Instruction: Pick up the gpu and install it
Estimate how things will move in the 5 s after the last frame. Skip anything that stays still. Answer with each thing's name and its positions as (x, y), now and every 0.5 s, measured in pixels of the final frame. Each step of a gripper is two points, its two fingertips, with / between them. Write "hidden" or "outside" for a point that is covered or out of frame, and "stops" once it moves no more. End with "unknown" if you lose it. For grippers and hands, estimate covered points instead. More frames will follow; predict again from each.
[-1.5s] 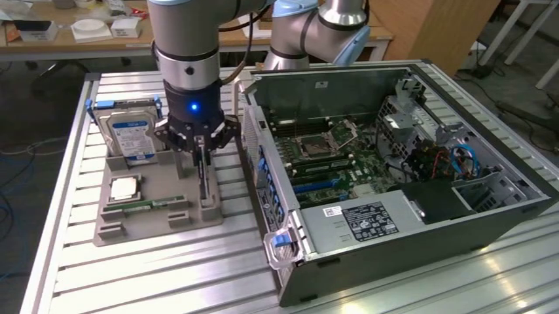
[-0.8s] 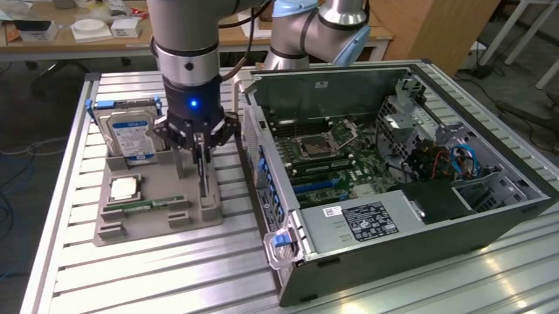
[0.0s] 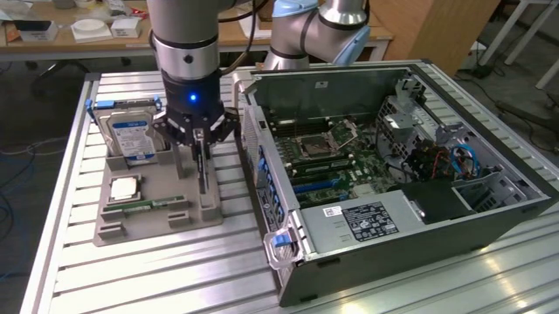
graphics card: (202, 160) (201, 158) (201, 155) (201, 152) (200, 148) (200, 143) (199, 139) (198, 134) (198, 131) (198, 127) (198, 125)
gripper: (206, 158)/(197, 159) (206, 155)/(196, 155) (206, 152)/(196, 153) (205, 150)/(196, 150) (205, 146)/(195, 147) (205, 141)/(194, 142) (204, 137)/(194, 137) (204, 133)/(193, 134) (203, 129)/(193, 130) (203, 125)/(192, 126) (202, 123)/(192, 124)

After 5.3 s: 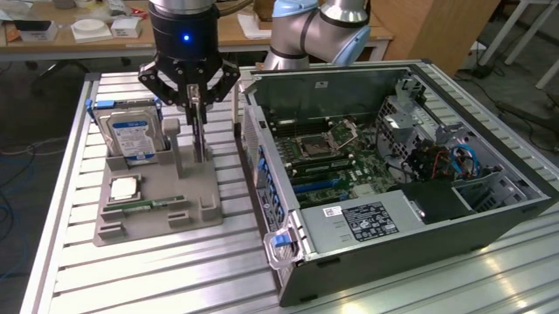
graphics card: (197, 124) (197, 122) (197, 118) (196, 113) (195, 106) (195, 103) (195, 101) (204, 100) (212, 99) (218, 97) (218, 95)
gripper: (202, 123)/(192, 124) (202, 121)/(191, 122) (202, 118)/(191, 119) (201, 112)/(190, 113) (200, 106)/(189, 107) (200, 101)/(188, 102) (200, 101)/(189, 102) (207, 100)/(195, 101) (216, 100)/(204, 100) (222, 99)/(211, 100) (222, 96)/(210, 96)

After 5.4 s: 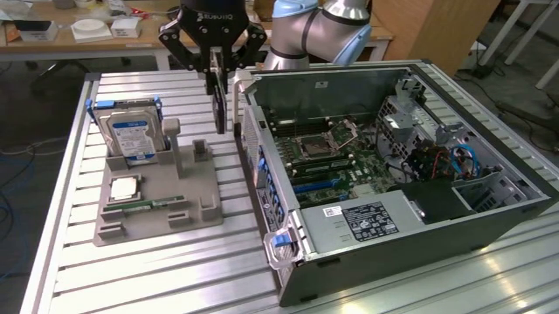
graphics card: (218, 92) (224, 92) (233, 91) (241, 91) (247, 90) (252, 90) (257, 90) (264, 90) (271, 89) (279, 89) (285, 88)
gripper: (222, 93)/(211, 94) (227, 93)/(216, 93) (236, 92)/(225, 93) (244, 92)/(233, 92) (250, 91)/(239, 92) (254, 92)/(243, 92) (259, 92)/(248, 93) (266, 92)/(255, 92) (274, 91)/(263, 91) (281, 90)/(270, 91) (288, 90)/(278, 90)

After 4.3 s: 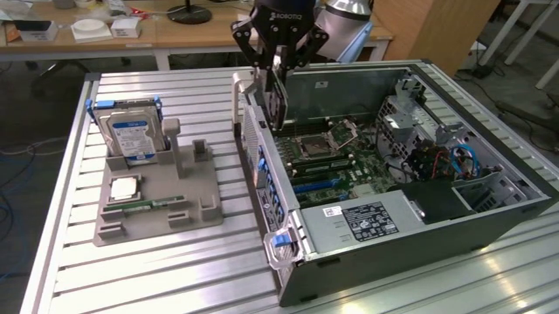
graphics card: (276, 89) (283, 89) (289, 88) (296, 88) (302, 87) (306, 87) (310, 87) (315, 87) (319, 86) (323, 86) (329, 86)
gripper: (278, 91)/(268, 91) (285, 90)/(275, 90) (291, 89)/(281, 90) (296, 89)/(286, 89) (302, 88)/(292, 88) (307, 88)/(297, 88) (311, 88)/(302, 88) (315, 87)/(305, 87) (319, 87)/(309, 87) (324, 87)/(314, 87) (330, 86)/(321, 86)

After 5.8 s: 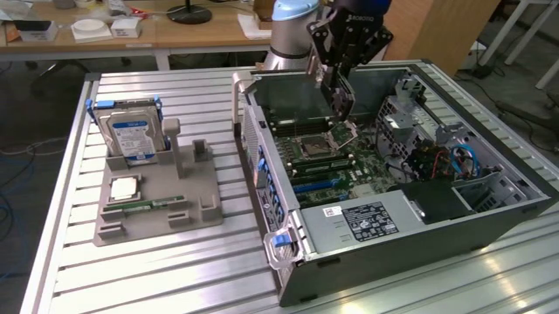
graphics card: (337, 85) (342, 85) (346, 85) stops
gripper: (338, 85)/(329, 85) (343, 85)/(334, 85) (347, 84)/(338, 85) (351, 84)/(342, 84) stops

